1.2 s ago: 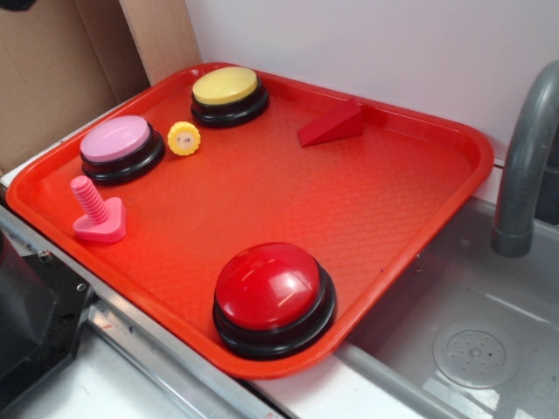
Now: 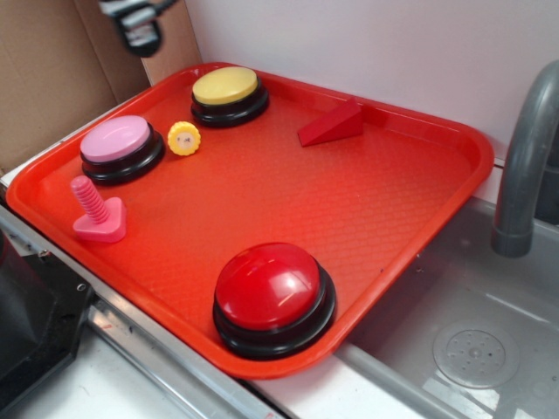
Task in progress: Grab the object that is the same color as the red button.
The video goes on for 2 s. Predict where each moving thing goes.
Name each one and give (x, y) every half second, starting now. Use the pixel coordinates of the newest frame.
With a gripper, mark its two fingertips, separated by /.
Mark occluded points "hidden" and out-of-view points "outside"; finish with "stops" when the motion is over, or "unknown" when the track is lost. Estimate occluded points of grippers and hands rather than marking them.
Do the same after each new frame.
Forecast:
robot's right gripper: (140, 17)/(159, 44) (256, 58)/(274, 91) (320, 103)/(338, 134) (330, 117)/(349, 147) (330, 120)/(346, 141)

